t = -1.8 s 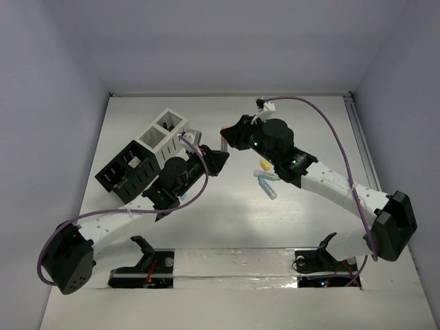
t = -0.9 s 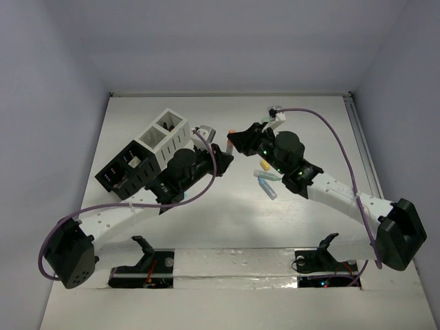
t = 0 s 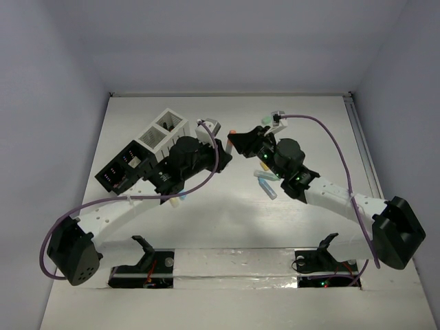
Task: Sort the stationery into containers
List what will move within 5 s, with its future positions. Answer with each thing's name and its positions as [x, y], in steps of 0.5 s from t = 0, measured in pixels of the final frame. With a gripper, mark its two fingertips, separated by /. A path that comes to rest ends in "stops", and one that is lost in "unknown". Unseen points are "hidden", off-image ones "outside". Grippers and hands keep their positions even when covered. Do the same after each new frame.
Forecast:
orange-capped highlighter: [230, 144] [228, 144] [204, 143] [181, 153] [165, 138] [154, 130] [153, 128] [153, 133] [153, 147] stops
left gripper: [232, 158]/[228, 154] [231, 157]/[227, 153] [209, 156]/[205, 153] [190, 154]/[170, 152] [169, 160]/[150, 155] [163, 161]/[148, 156] [162, 160]/[147, 156] [162, 159]/[147, 155] [163, 159]/[148, 155] [158, 158]/[144, 155] [151, 157]/[139, 155]
right gripper: [228, 136]/[232, 133] [227, 135]/[231, 133] [200, 134]/[205, 131] [178, 140]/[182, 137] [159, 122]/[164, 118] [149, 119]/[153, 115] [147, 117]/[151, 114] [147, 119]/[154, 114] [151, 128]/[163, 119] [186, 163]/[195, 170] [189, 199]/[185, 179]

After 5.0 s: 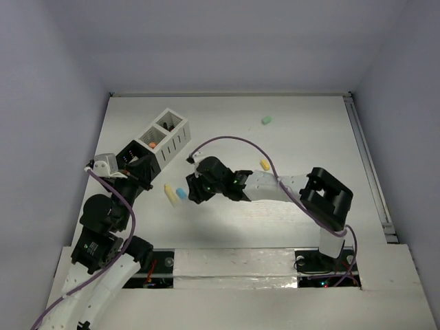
yellow highlighter: [171, 196] [171, 196] [171, 196] [173, 195] [176, 173] [200, 157] [203, 151] [203, 154] stops
left gripper: [151, 157]/[139, 155] [153, 156]/[140, 155] [154, 157]/[141, 156] [153, 157]/[140, 156] [165, 159]/[149, 157] [195, 165]/[170, 157] [210, 164]/[185, 153] [212, 163]/[189, 152] [214, 162]/[191, 152] [212, 163]/[196, 156] [213, 165]/[203, 160]
right gripper: [190, 199]/[187, 179] [169, 197]/[160, 179] [170, 198]/[159, 180] [171, 199]/[168, 189] [172, 171]/[175, 165] [195, 154]/[200, 150] [199, 148]/[203, 144] [199, 152]/[203, 148] [200, 152]/[204, 148] stops

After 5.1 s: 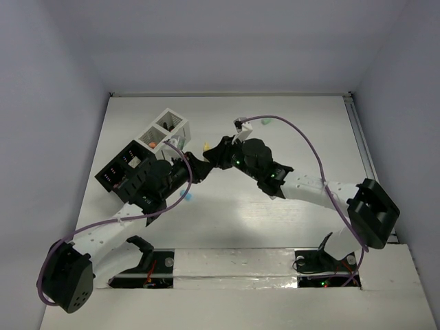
yellow highlighter: [207, 156] [204, 163] [203, 168] stops
yellow cap: hidden hidden [265, 165] hidden hidden hidden [265, 165] [264, 163] [264, 160] [261, 158] [242, 152]
left gripper: [213, 165]/[205, 162] [211, 172]/[204, 169] [209, 178]/[203, 175] stops
right gripper: [203, 155]/[208, 151] [224, 161]/[232, 170] [265, 179]/[263, 173] [260, 177]/[256, 173] [259, 172]/[253, 167] [263, 170]/[255, 166] [265, 166]/[256, 163] [266, 162]/[258, 160] [266, 160]/[259, 159] [264, 158]/[257, 157] [243, 154]/[238, 150]

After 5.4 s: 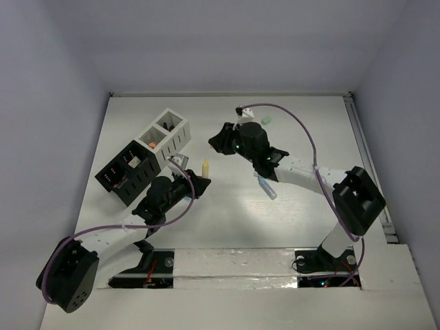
yellow cap: [212, 144] [205, 148] [201, 153] [199, 154] [197, 155] [196, 159] [197, 162] [202, 164] [208, 165] [210, 163] [202, 158]
right gripper: [212, 146]/[209, 141] [204, 150]/[202, 145] [200, 154]/[198, 150] [197, 155]/[196, 151] [195, 156]/[195, 152] [194, 161]/[195, 157] [195, 164]/[195, 159] [200, 165]/[201, 162] [205, 166]/[207, 163] [206, 165]/[209, 161] [199, 159]/[202, 156]

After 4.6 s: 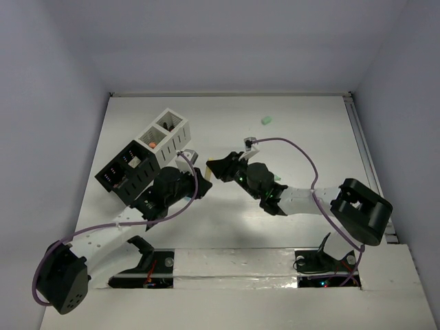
yellow highlighter: [208, 174] [199, 169] [189, 160] [177, 139] [160, 127] [154, 133] [158, 141] stops
yellow cap: [210, 163] [199, 158] [186, 148] [175, 123] [157, 111] [151, 118] [155, 127] [154, 134] stops
left gripper: [212, 185]/[206, 181] [207, 179]/[198, 175] [200, 173]/[182, 169] [186, 168]/[166, 163] [169, 164]/[150, 158] [170, 163]/[151, 158] [171, 161]/[151, 157] [172, 161]/[151, 156] [173, 160]/[152, 155] stops
right gripper: [206, 164]/[209, 161] [196, 159]/[199, 156] [182, 150]/[186, 146] [172, 124]/[175, 120] [154, 112]/[158, 108] [147, 120]/[152, 116] [151, 129]/[157, 125] [178, 122]/[182, 112] [234, 115]/[227, 104] [268, 123]/[260, 119] [266, 121]/[257, 118]

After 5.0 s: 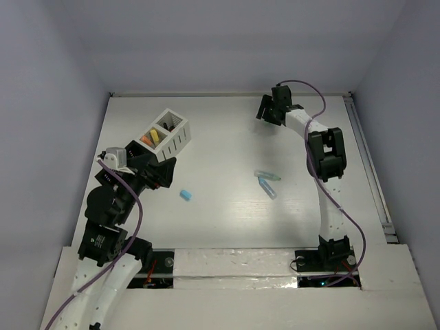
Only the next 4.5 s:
green cap: [266, 120] [265, 120] [250, 136] [234, 171] [234, 180] stops
green highlighter: [267, 175] [267, 175] [267, 175] [267, 175] hidden [267, 175] [267, 175] [267, 175] [263, 171] [258, 166]
left gripper: [176, 158]/[153, 153] [175, 155]/[152, 151] [181, 157]/[157, 153] [190, 163]/[170, 158] [196, 165]/[175, 162] [208, 167]/[178, 158] [218, 172]/[190, 162] [218, 173]/[191, 163] stops
right gripper: [266, 121]/[257, 118] [267, 121]/[261, 118] [252, 136]/[246, 135] [236, 172]/[229, 172] [241, 181]/[232, 179] [256, 175]/[249, 169] [269, 181]/[261, 177] [266, 178]/[256, 175] [263, 172]/[254, 169] [260, 165]/[252, 164]

